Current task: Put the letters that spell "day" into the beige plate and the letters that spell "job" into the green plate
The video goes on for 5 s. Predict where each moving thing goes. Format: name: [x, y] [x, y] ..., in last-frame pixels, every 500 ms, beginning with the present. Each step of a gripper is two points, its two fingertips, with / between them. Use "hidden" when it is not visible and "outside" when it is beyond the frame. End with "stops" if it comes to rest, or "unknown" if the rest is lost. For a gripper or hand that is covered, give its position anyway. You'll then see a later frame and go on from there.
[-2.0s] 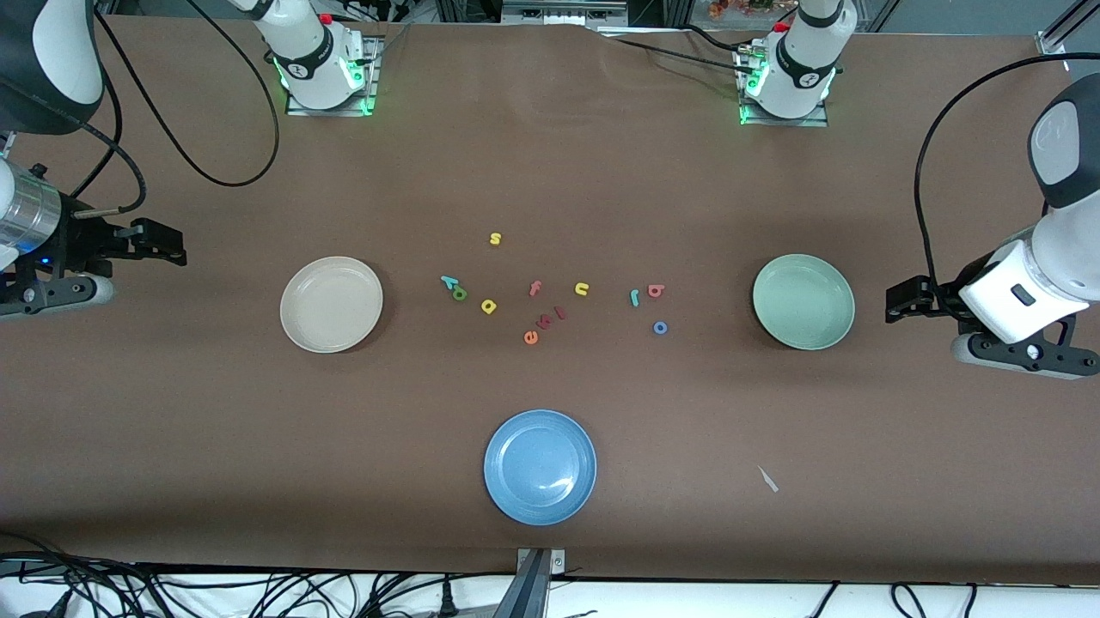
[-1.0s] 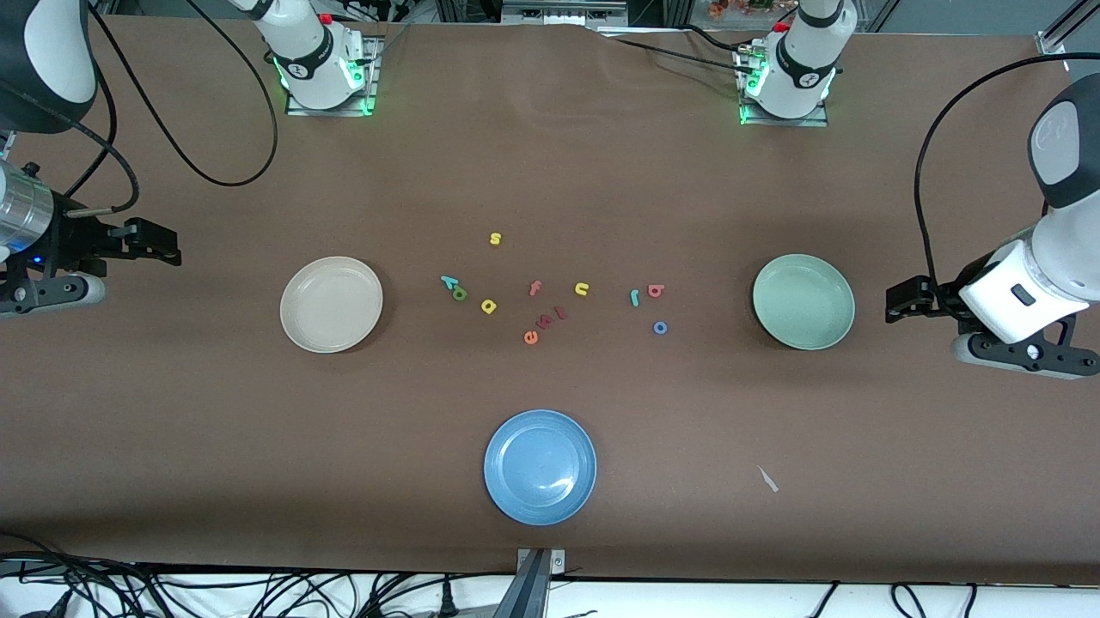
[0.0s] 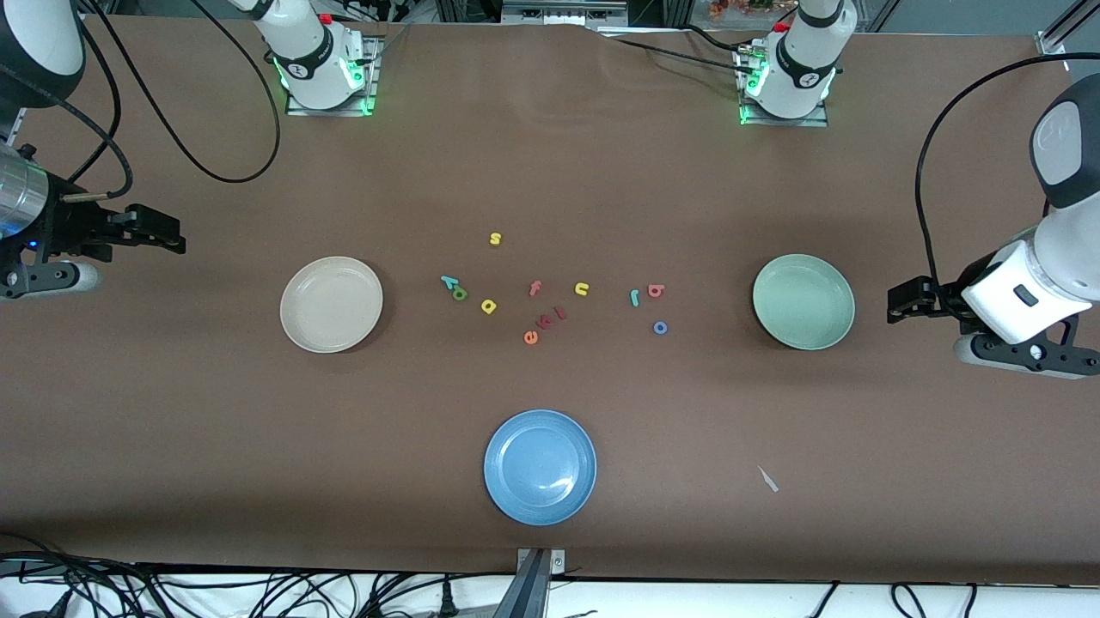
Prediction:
robot's left gripper: [891, 316]/[958, 327] [874, 307]/[940, 319] [865, 305]/[930, 317] [865, 304]/[930, 316] [834, 298]/[898, 312] [800, 292]/[864, 301] [777, 277]/[840, 285] [761, 273]/[822, 281] [768, 275]/[829, 282] stops
robot's right gripper: [115, 255]/[181, 247] [120, 255]/[185, 247] [117, 255]/[182, 247] [111, 256]/[176, 249] [102, 258]/[167, 253] [101, 260]/[167, 254] [102, 264]/[168, 258] [106, 270]/[172, 265] [105, 273]/[170, 267] [113, 278]/[177, 272] [183, 291]/[240, 281]

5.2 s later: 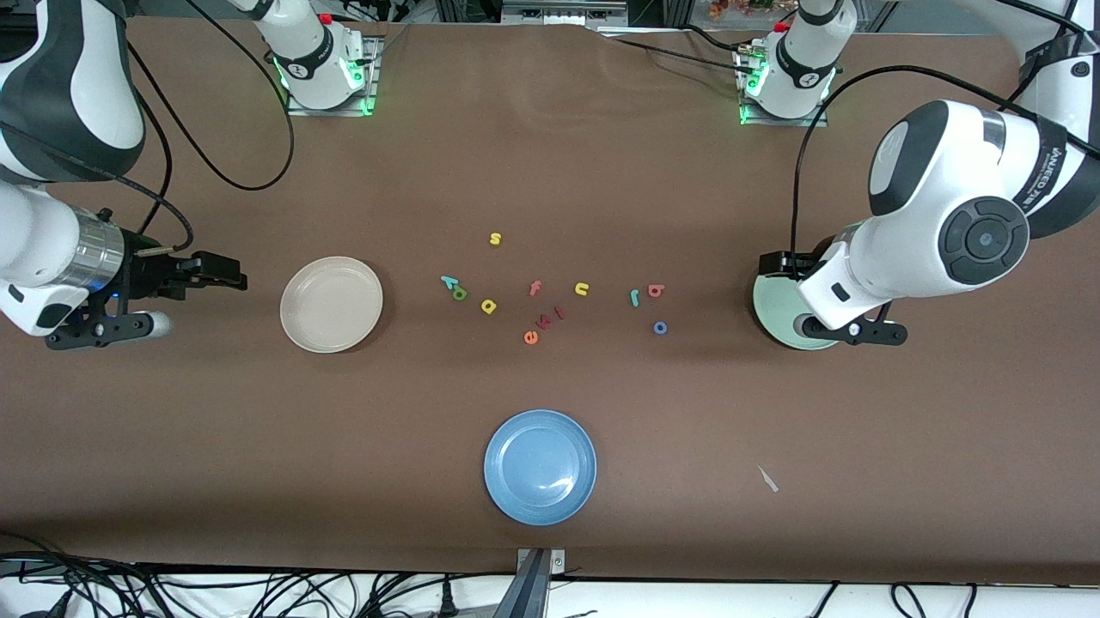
robot's left gripper: [768, 269]/[826, 275] [728, 268]/[781, 273] [665, 277]/[713, 277] [647, 309]/[691, 304] [640, 327]/[677, 319] [645, 328]/[676, 322] [645, 324]/[664, 320] [654, 325]/[665, 323] [777, 308]/[790, 308] [831, 308]/[844, 309] [810, 311]/[848, 314]
robot's right gripper: [186, 293]/[243, 283] [179, 284]/[237, 275] [269, 275]/[325, 272] [365, 255]/[417, 260] [412, 263]/[458, 268] [428, 264]/[472, 265] [428, 264]/[471, 264] [428, 271]/[469, 270] [431, 273]/[464, 271] [437, 277]/[460, 275] [443, 278]/[453, 278]

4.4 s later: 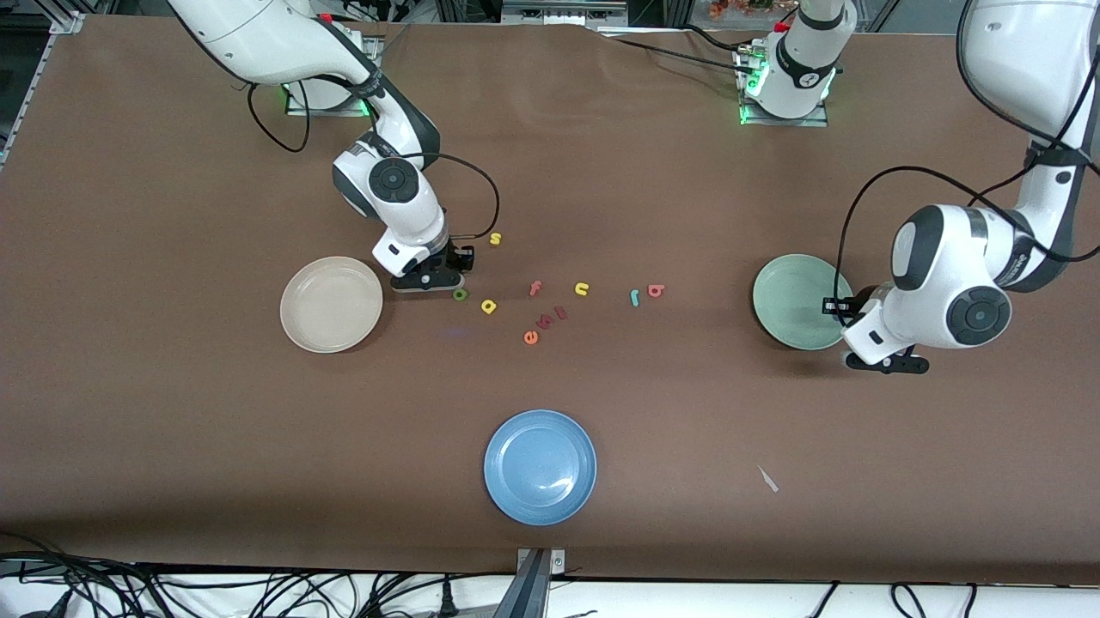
teal letter y: hidden hidden [447, 292] [416, 296] hidden [364, 302] stops
robot's left gripper: [832, 307]/[844, 307] [819, 309]/[847, 312] [735, 294]/[784, 294] [647, 285]/[690, 284] [639, 294]/[679, 291] [640, 293]/[678, 290] [645, 292]/[679, 289] [656, 292]/[668, 291] [659, 294]/[671, 293] [678, 295]/[690, 294] [801, 302]/[814, 302]
robot's right gripper: [435, 275]/[461, 274] [440, 278]/[456, 277] [446, 279]/[450, 278] [420, 286]/[424, 285] [335, 291]/[339, 291] [335, 286]/[353, 284] [398, 283]/[420, 283] [447, 289]/[468, 289] stops

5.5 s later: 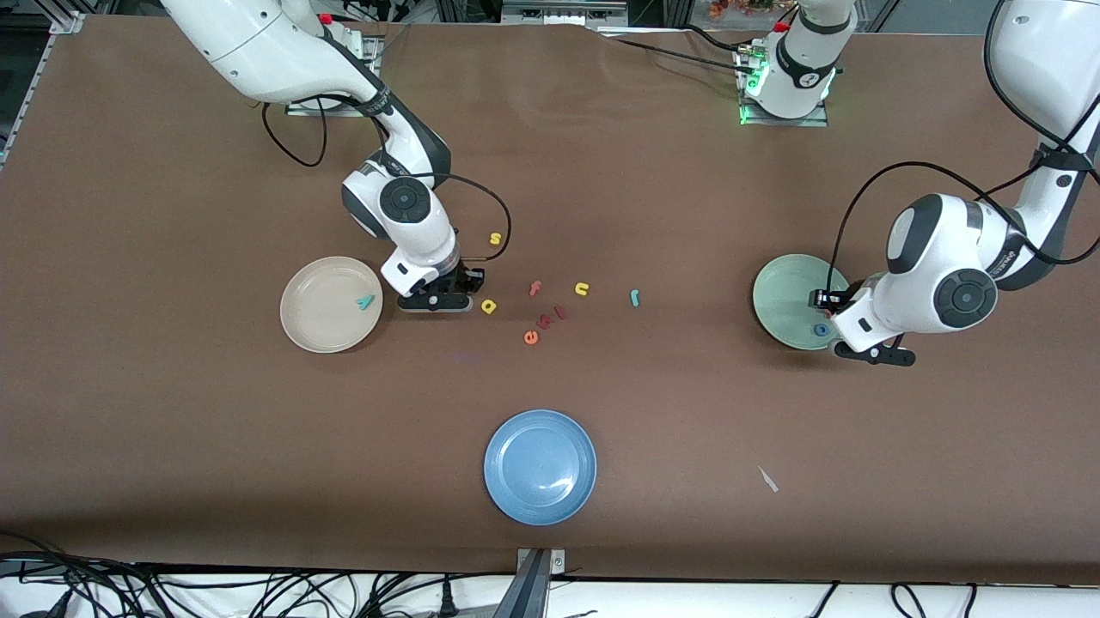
teal letter j: [634, 297] [634, 297] hidden hidden hidden hidden hidden hidden hidden [792, 330] [792, 330]
robot's left gripper: [817, 302]/[846, 306] [737, 296]/[786, 294] [635, 291]/[679, 281] [617, 297]/[654, 286] [622, 300]/[646, 293] [634, 301]/[638, 300] [728, 297]/[732, 297] [816, 297]/[820, 297] [805, 303]/[834, 305] [866, 303]/[928, 305] [904, 305]/[973, 306]
robot's right gripper: [450, 295]/[466, 295] [423, 299]/[440, 299] [325, 300]/[346, 298] [345, 290]/[375, 289] [429, 295]/[458, 296] [467, 294]/[493, 302] [478, 297]/[503, 306] [476, 301]/[496, 309] [478, 306]/[490, 310] [384, 301]/[398, 302] [311, 280]/[338, 281]

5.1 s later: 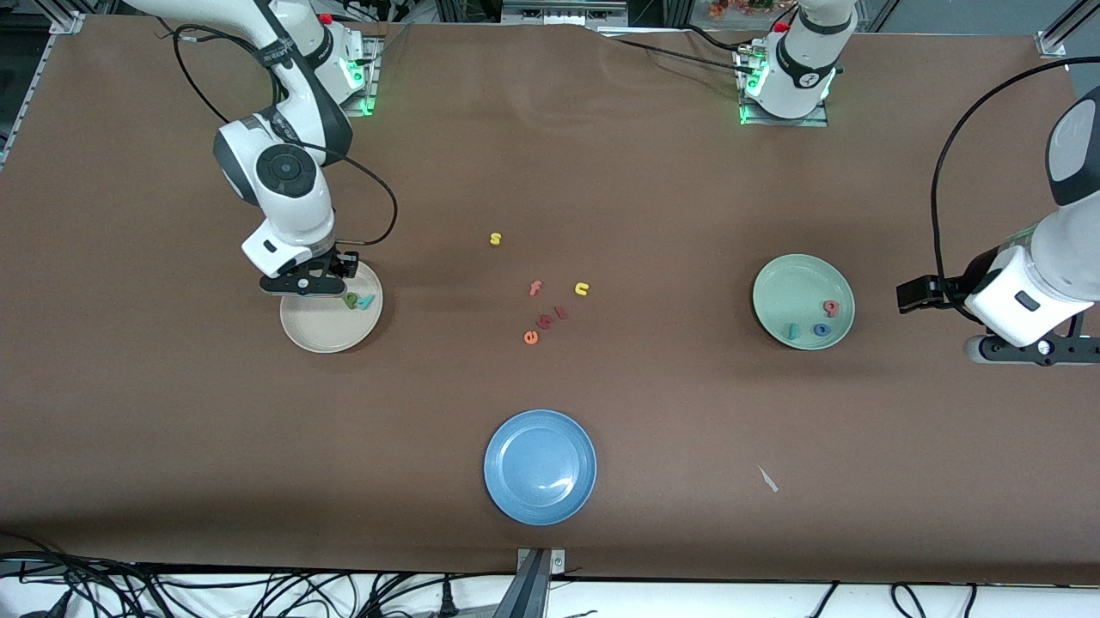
robot's left gripper: [903, 305]/[971, 306] [897, 316]/[963, 320] [892, 321]/[956, 326] [892, 316]/[956, 323] [901, 317]/[968, 328] [908, 319]/[977, 329] stops
robot's right gripper: [305, 280]/[337, 281] [285, 274]/[336, 281] [229, 239]/[291, 246] [176, 235]/[239, 243] [149, 227]/[211, 229] [136, 223]/[204, 224] [128, 219]/[196, 221] stops

